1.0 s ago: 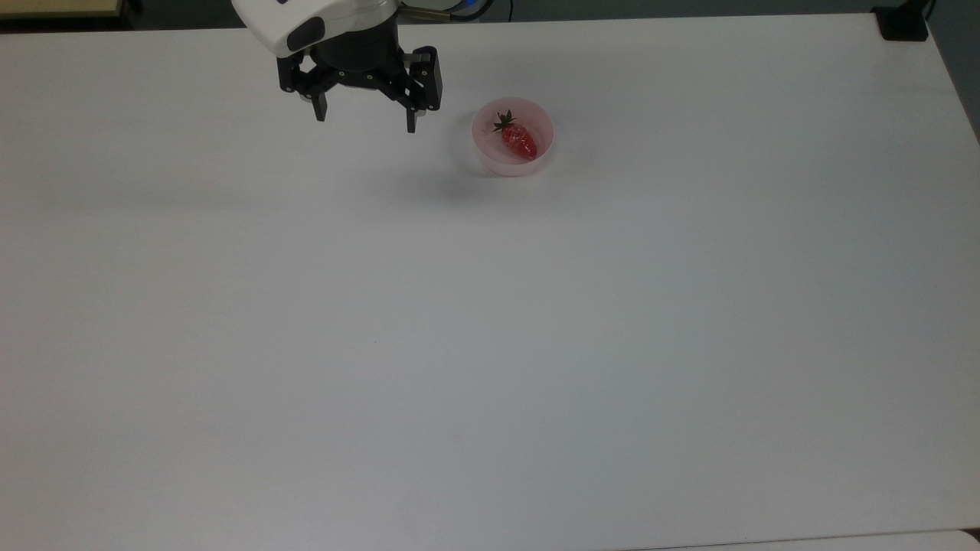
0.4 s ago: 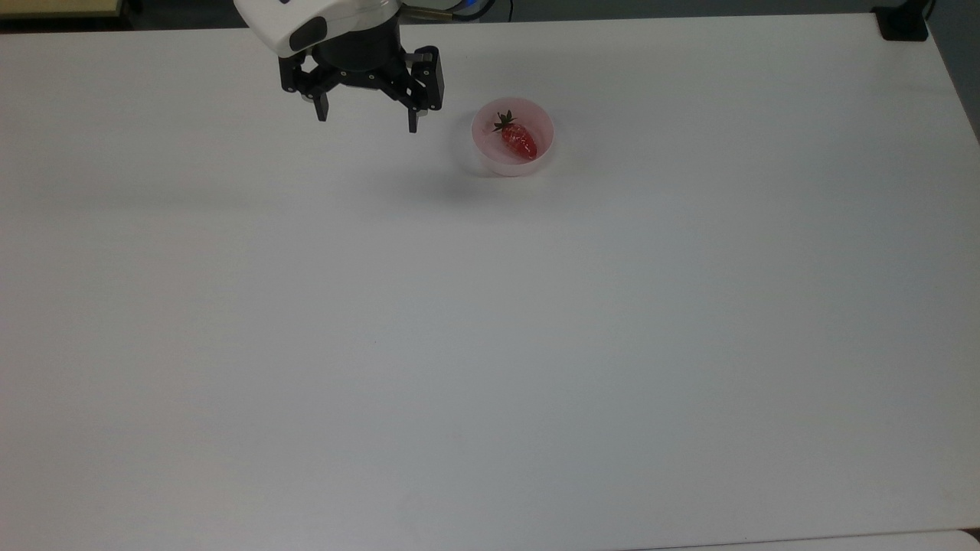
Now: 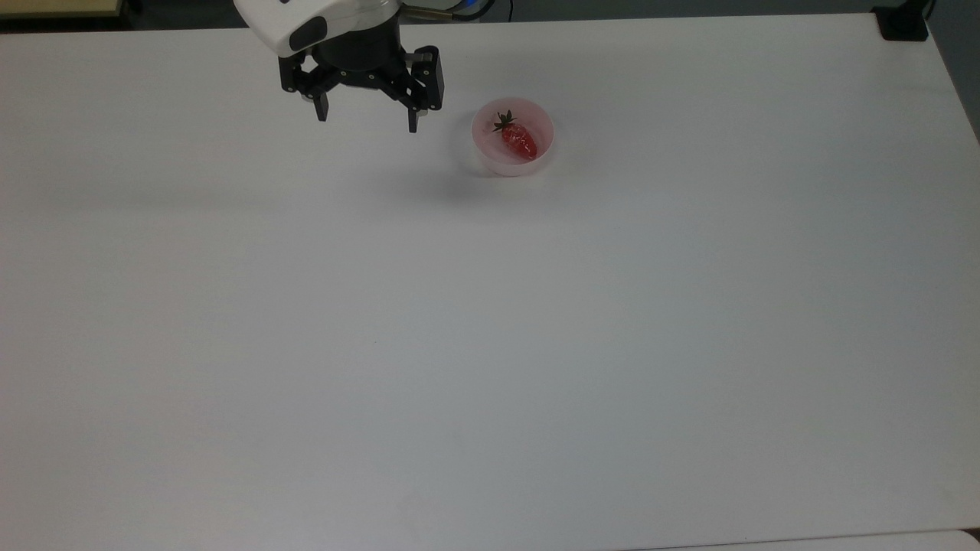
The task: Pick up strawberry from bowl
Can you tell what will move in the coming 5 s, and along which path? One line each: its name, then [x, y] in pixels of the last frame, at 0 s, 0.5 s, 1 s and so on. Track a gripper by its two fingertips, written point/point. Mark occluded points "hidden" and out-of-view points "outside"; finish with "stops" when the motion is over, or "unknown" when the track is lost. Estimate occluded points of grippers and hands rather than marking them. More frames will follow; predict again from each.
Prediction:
gripper: [328, 115]/[415, 129] [324, 114]/[411, 129] [321, 113]/[408, 128] [319, 112]/[407, 127] [350, 134]/[437, 145] [453, 131]/[530, 130] [491, 119]/[558, 113] [504, 120]/[562, 114] [501, 133]/[551, 129] [501, 148]/[545, 144] [508, 148]/[538, 145]

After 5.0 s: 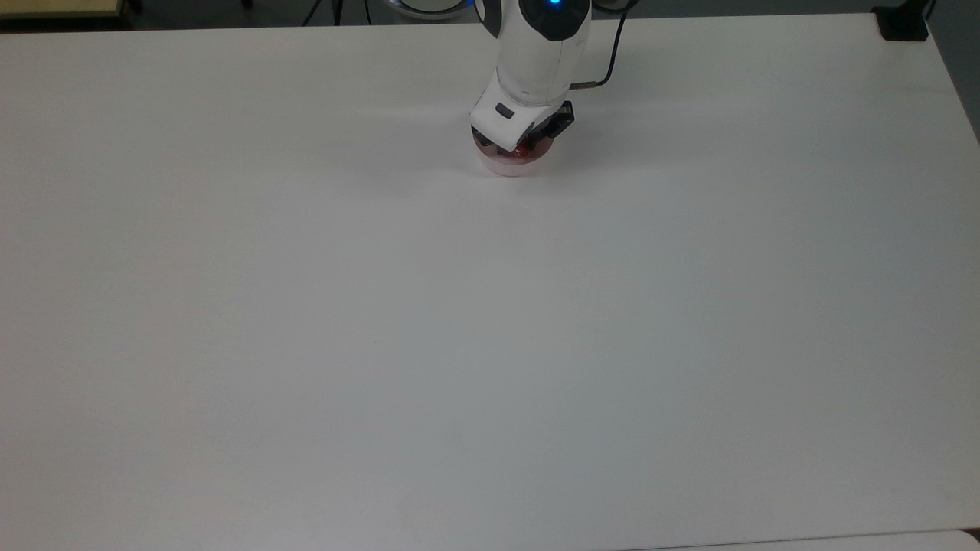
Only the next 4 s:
red strawberry: [516, 138] [516, 138] [516, 138] [516, 138] [517, 139] [519, 139] [494, 127] [388, 215] [349, 262]
gripper: [508, 148]/[538, 145] [508, 145]/[538, 143] [500, 134]/[540, 129] [496, 133]/[542, 126] [506, 137]/[532, 132] [507, 140]/[533, 135] [502, 119]/[534, 114] [385, 207]/[415, 207] [324, 260]/[364, 262]

